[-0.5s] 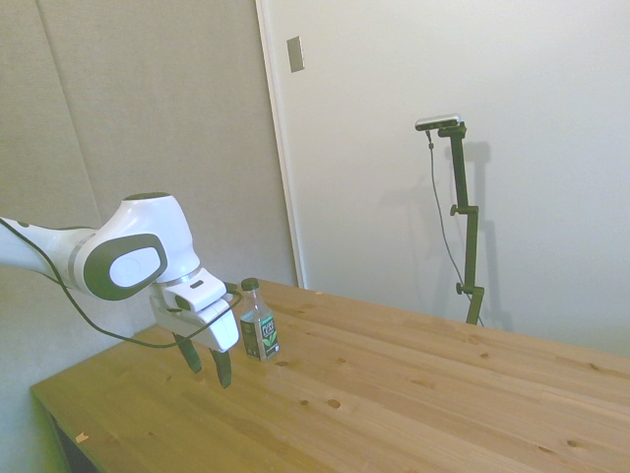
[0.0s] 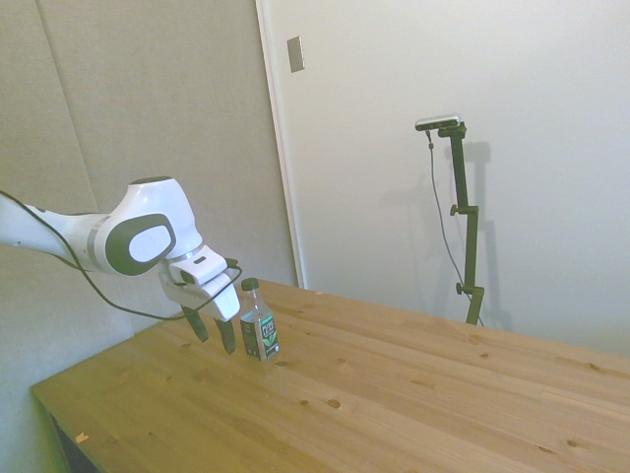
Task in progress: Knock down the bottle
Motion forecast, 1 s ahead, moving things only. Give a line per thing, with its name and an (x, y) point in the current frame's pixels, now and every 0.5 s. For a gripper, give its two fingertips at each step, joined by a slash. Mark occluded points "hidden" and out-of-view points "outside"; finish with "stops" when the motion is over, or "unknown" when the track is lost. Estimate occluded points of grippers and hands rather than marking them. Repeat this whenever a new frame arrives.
robot gripper: (205, 341)/(230, 354) (219, 320)/(236, 327) (231, 311)/(238, 314)

